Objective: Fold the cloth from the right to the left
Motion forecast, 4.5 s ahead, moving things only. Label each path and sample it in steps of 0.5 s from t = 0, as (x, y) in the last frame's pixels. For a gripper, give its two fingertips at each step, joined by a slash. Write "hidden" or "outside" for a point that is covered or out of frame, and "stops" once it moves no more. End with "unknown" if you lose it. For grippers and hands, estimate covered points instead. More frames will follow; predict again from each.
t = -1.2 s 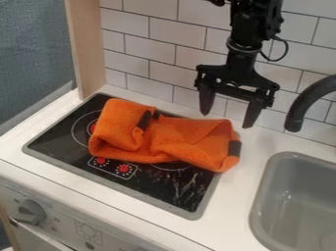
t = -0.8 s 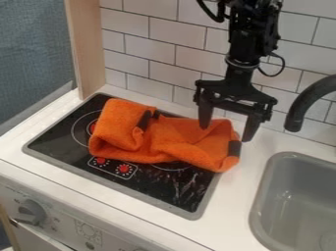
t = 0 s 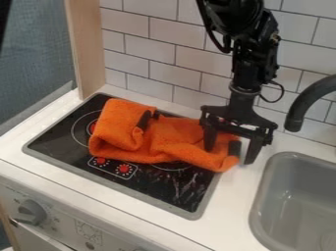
orange cloth: (163, 137) (164, 137) (164, 138) (163, 138) (154, 138) (143, 136) (137, 135) (132, 133) stops
black robot gripper: (208, 151)/(247, 164) (220, 156)/(244, 165) (227, 158)/(241, 163) (227, 152)/(237, 156) (204, 136)/(215, 139) (166, 126)/(177, 127) (135, 125)/(147, 127) (109, 124)/(125, 126) (98, 123)/(138, 127) (101, 117)/(142, 120)

